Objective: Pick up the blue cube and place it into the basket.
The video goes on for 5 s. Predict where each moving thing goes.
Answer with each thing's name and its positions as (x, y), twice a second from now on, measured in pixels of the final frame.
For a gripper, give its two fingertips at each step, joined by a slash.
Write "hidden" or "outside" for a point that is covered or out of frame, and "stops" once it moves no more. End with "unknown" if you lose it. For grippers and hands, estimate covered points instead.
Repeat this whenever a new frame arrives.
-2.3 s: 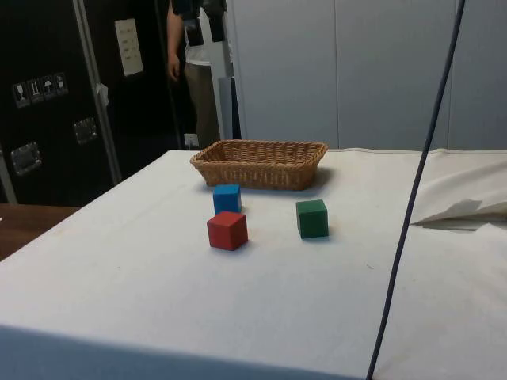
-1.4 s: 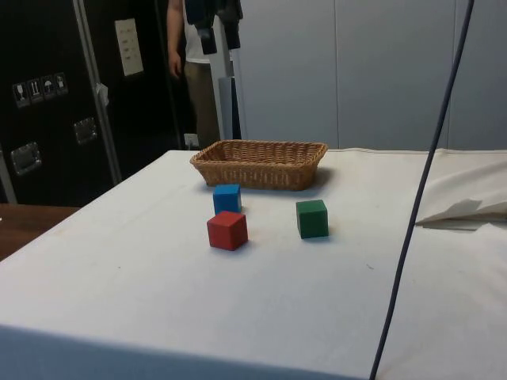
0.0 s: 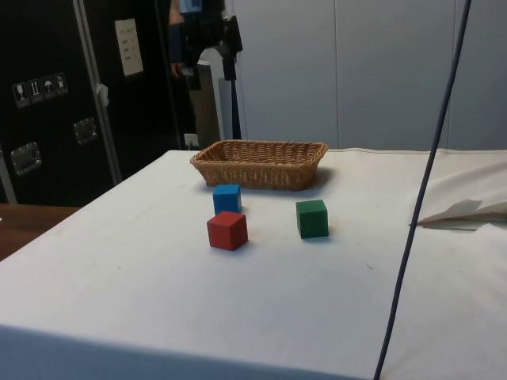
black robot gripper: (194, 89)/(231, 80) (191, 112)/(231, 100) (191, 133)/(235, 120) (192, 148)/(238, 134) (193, 156)/(239, 142) (192, 165)/(240, 152) (192, 173)/(241, 162) (192, 182)/(242, 172) (193, 192)/(243, 183) (195, 198)/(244, 191) (196, 202)/(245, 195)

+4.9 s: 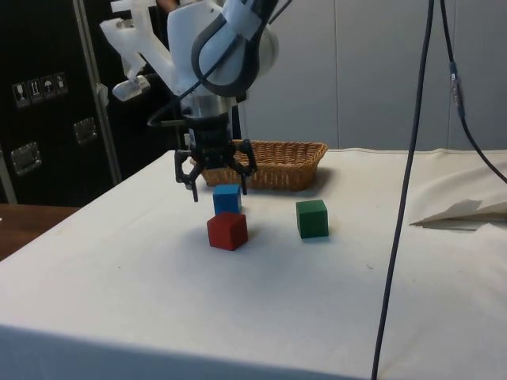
blue cube: (227, 199) (227, 199) (227, 199) (227, 199) (227, 199) (226, 189) (225, 172) (224, 157) (229, 148) (234, 139) (243, 137)
black robot gripper: (196, 202)/(245, 195) (199, 204)/(247, 196) (201, 205)/(249, 196) (203, 203)/(250, 196) (208, 203)/(247, 197) (210, 193)/(243, 188) (210, 175)/(241, 171) (210, 159)/(239, 156) (215, 150)/(244, 147) (221, 142)/(249, 139) (230, 140)/(257, 136)

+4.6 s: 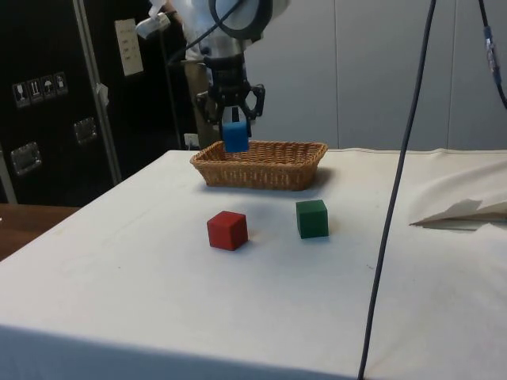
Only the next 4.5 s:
blue cube: (235, 137) (245, 136) (254, 136) (263, 136) (270, 141) (272, 146) (271, 154) stops
black robot gripper: (222, 140)/(250, 137) (231, 140)/(259, 136) (241, 139)/(267, 135) (250, 140)/(275, 136) (257, 145)/(282, 141) (260, 149)/(284, 146) (255, 152)/(287, 148) (250, 152)/(289, 146) (244, 132)/(285, 126) (239, 115)/(280, 108)

